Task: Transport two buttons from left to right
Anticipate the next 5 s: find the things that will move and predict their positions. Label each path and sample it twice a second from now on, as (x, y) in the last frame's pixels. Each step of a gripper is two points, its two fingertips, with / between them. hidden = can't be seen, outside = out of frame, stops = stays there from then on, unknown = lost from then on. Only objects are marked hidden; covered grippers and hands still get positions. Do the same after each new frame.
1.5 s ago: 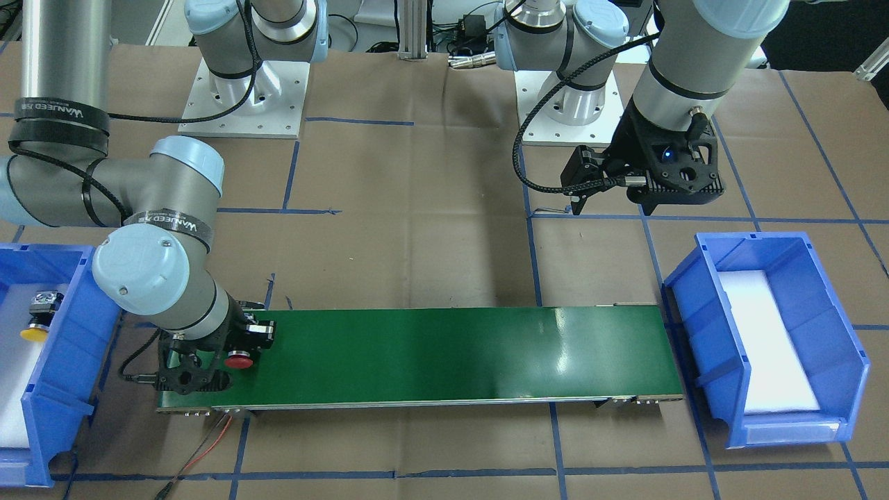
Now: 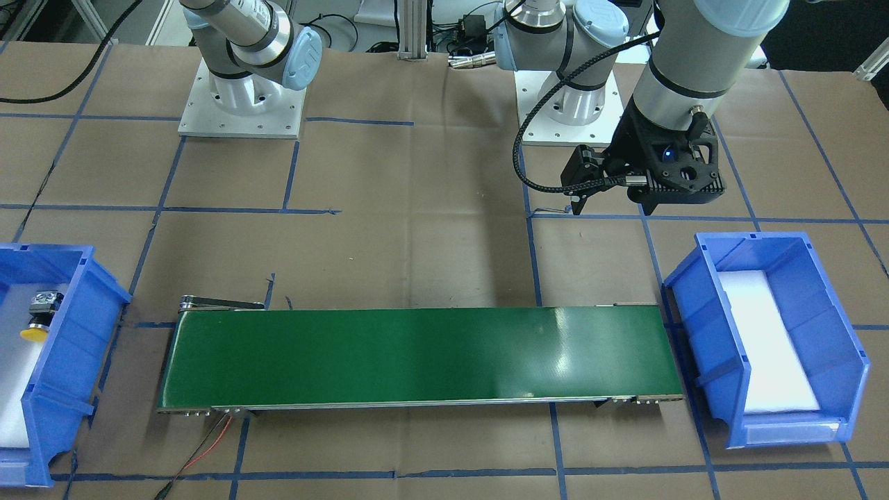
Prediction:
robot's right gripper: outside outside (9, 371)/outside (19, 374)/outside (22, 377)/outside outside outside (137, 240)/(57, 243) (217, 199)/(137, 201) (228, 183)/(150, 185) (242, 163)/(170, 163)

